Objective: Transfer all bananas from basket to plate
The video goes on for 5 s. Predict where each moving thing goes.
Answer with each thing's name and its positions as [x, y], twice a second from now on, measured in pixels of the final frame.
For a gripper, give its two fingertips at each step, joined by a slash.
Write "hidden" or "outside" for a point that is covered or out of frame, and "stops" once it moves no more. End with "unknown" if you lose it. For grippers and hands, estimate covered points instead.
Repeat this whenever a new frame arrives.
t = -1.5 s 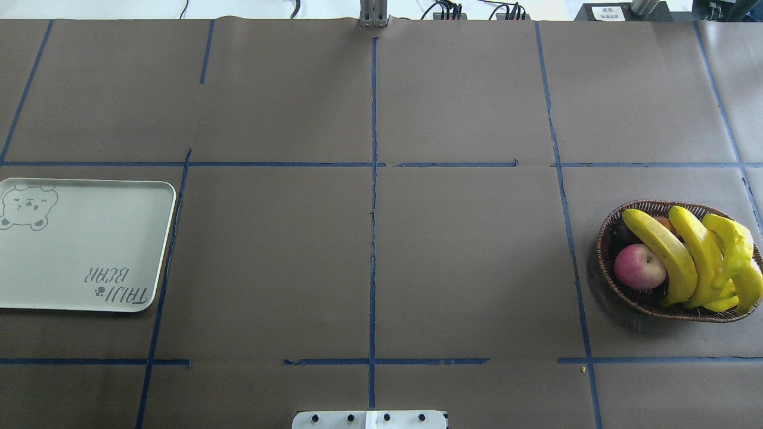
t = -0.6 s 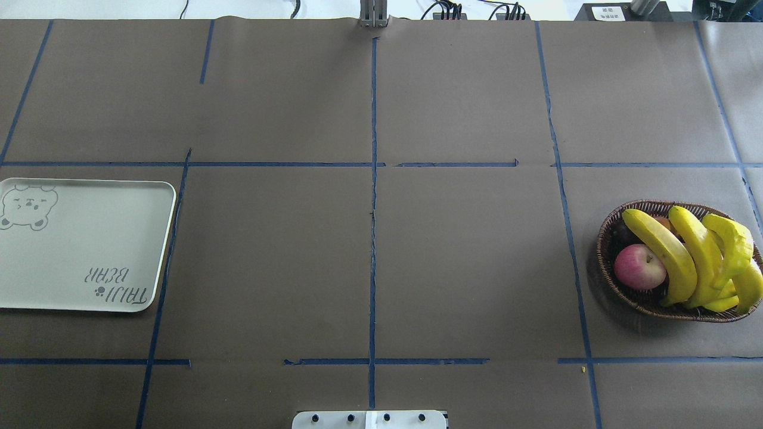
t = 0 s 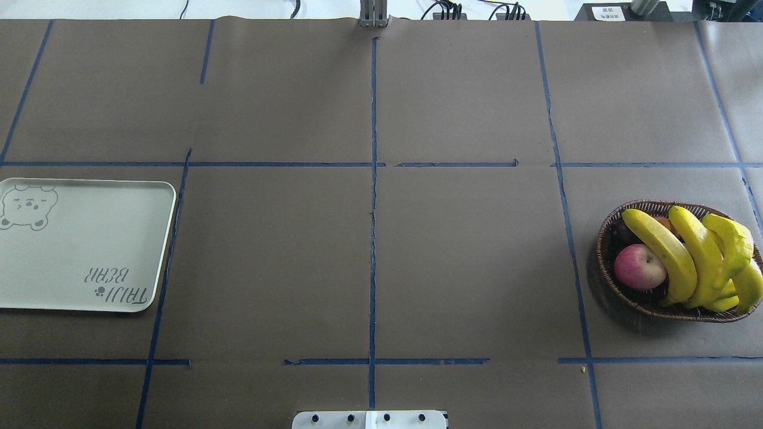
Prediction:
small yellow banana: [732, 245] [732, 245] [732, 245] [731, 245] [725, 243] [726, 227] [700, 202] [622, 190] [530, 186] [448, 183] [393, 187]
robot's left gripper: outside outside outside outside outside outside outside outside outside/[22, 163] [94, 170]/[136, 153] [172, 166]/[214, 139]
robot's right gripper: outside [741, 212]/outside [722, 240]/outside [716, 250]/[759, 256] [715, 249]/[736, 251] [716, 233]/[737, 236] [696, 210]/[715, 211] [616, 195]/[633, 196] [526, 196]/[543, 197] [434, 188]/[452, 192] [382, 194]/[401, 198]

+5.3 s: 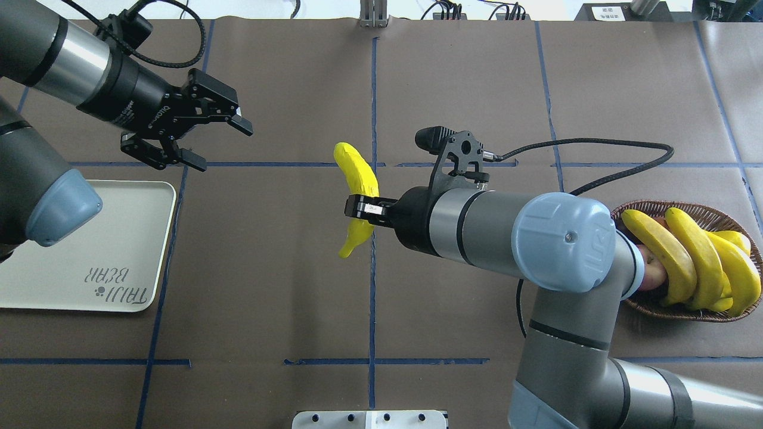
small yellow banana: [359, 197] [342, 198] [332, 202] [328, 205] [327, 205] [314, 204] [290, 202] [251, 207] [162, 228] [69, 227] [13, 214]
robot's left gripper: [208, 165]/[251, 133] [267, 180]/[307, 139] [303, 195]/[342, 153] [315, 204]/[353, 166] [328, 199]/[348, 177] [328, 197]/[344, 181] [312, 191]/[327, 175] [251, 191]/[265, 177] [175, 223]/[191, 214] [79, 221]/[97, 217] [20, 206]/[40, 202]
robot's right gripper: [348, 206]/[368, 210] [326, 208]/[346, 214] [318, 212]/[338, 217] [314, 214]/[335, 219] [314, 216]/[334, 221] [305, 219]/[342, 228] [307, 225]/[359, 236] [376, 207]/[424, 220] [504, 207]/[550, 211] [595, 229]/[642, 218] [609, 234]/[656, 220]

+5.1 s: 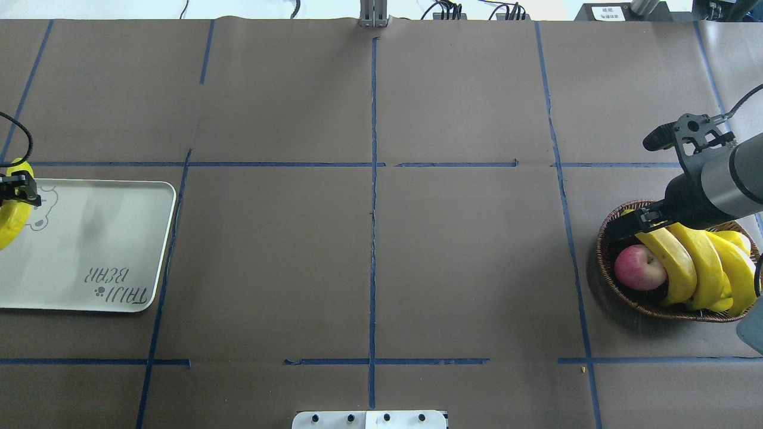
small yellow banana: [8, 212] [1, 216] [8, 220] [17, 224] [23, 226] stops
robot's left gripper: [17, 206]/[36, 202] outside/[18, 208] outside/[19, 211] outside/[31, 196] [0, 185]/[43, 177] [2, 184]/[44, 176] [2, 184]/[44, 176] [2, 184]/[43, 176] [1, 185]/[43, 176] [1, 185]/[43, 176] [7, 181]/[47, 174]
robot's right gripper: [609, 234]/[656, 220] [609, 234]/[655, 219] [609, 234]/[655, 219] [618, 235]/[665, 220] [641, 246]/[685, 228] [644, 250]/[681, 230] [652, 254]/[687, 235] [648, 262]/[682, 243] [644, 265]/[671, 249] [647, 262]/[662, 253] [647, 252]/[662, 243]

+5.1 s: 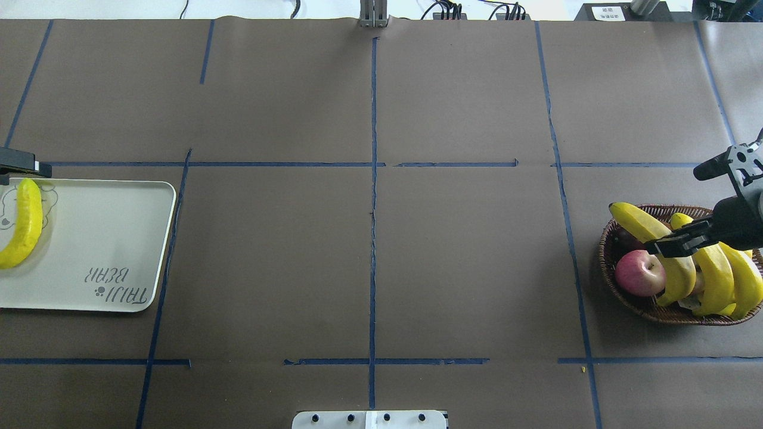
large yellow banana: [662, 249] [598, 222] [498, 215] [404, 229] [337, 236] [328, 234] [320, 233] [316, 232] [316, 232] [315, 235] [306, 237]
robot's left gripper: [10, 179]/[49, 172] [91, 172]/[124, 161] [186, 183]/[216, 157] [249, 194]/[280, 160] [279, 206]/[311, 171] [295, 213]/[326, 177] [301, 214]/[331, 178] [308, 212]/[331, 184] [310, 213]/[332, 188] [316, 208]/[328, 195] [309, 208]/[321, 195]
robot's right gripper: [646, 248]/[661, 240] [584, 207]/[600, 204] [468, 207]/[485, 206] [363, 231]/[383, 231] [321, 230]/[342, 230] [309, 224]/[330, 225] [303, 225]/[325, 226] [302, 225]/[324, 226] [302, 225]/[324, 226] [300, 226]/[327, 227] [293, 228]/[343, 229]

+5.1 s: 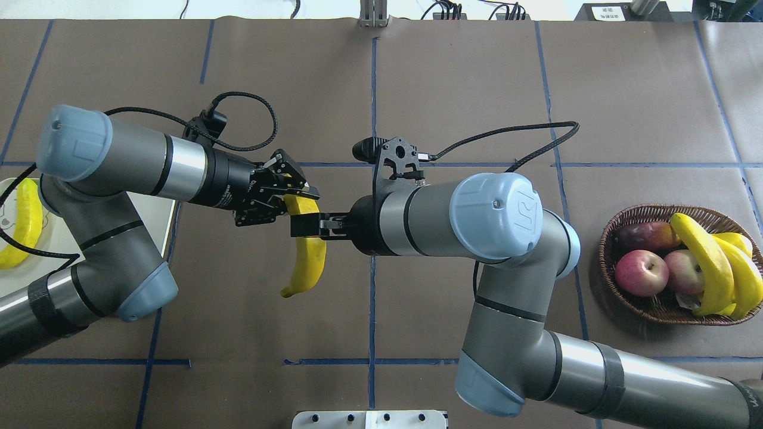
large yellow banana: [305, 237] [249, 236] [165, 236] [83, 242] [33, 238] [42, 232] stops
robot's left gripper: [305, 209]/[316, 196] [249, 212]/[259, 200] [159, 208]/[169, 196] [72, 212]/[85, 205] [35, 208]/[50, 202] [8, 198]/[43, 179] [35, 179]/[68, 163] [52, 185]/[85, 170] stops
robot's right gripper: [296, 228]/[346, 230] [362, 221]/[407, 224] [429, 206]/[472, 210] [469, 215]/[515, 212] [473, 218]/[519, 214] [474, 219]/[520, 214] [536, 246]/[581, 234] [634, 269]/[675, 248] [687, 282]/[727, 258] [693, 283]/[734, 263] [686, 280]/[728, 261]

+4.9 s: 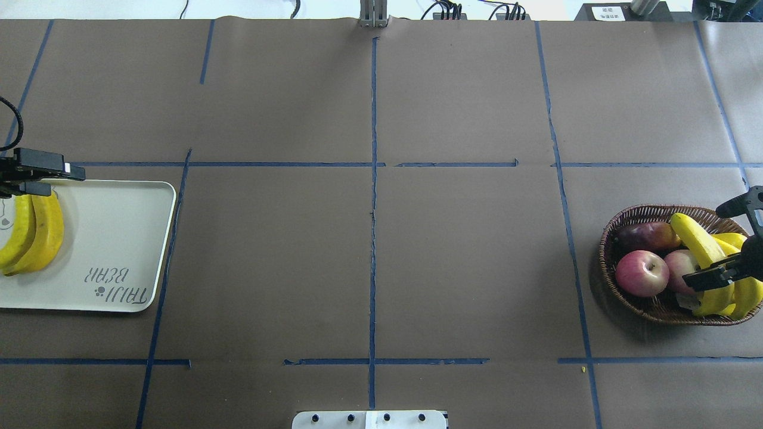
large yellow banana: [708, 263] [708, 263] [708, 263] [702, 263] [696, 260] [675, 247] [597, 223] [488, 219] [397, 223] [342, 222] [324, 218]
robot's left gripper: [51, 190]/[84, 176] [51, 190]/[84, 176] [52, 190]/[84, 176] [52, 190]/[84, 176] [53, 190]/[85, 176] [63, 189]/[94, 176] [121, 185]/[150, 172] [181, 175]/[209, 150] [239, 173]/[268, 142] [276, 184]/[305, 151] [302, 199]/[331, 167]
robot's right gripper: [688, 281]/[730, 262] [680, 277]/[721, 259] [681, 278]/[721, 261] [688, 275]/[708, 267] [685, 273]/[702, 265] [669, 263]/[686, 255] [583, 230]/[600, 226] [471, 227]/[488, 225] [375, 237]/[393, 235] [324, 233]/[343, 232] [306, 227]/[326, 227]

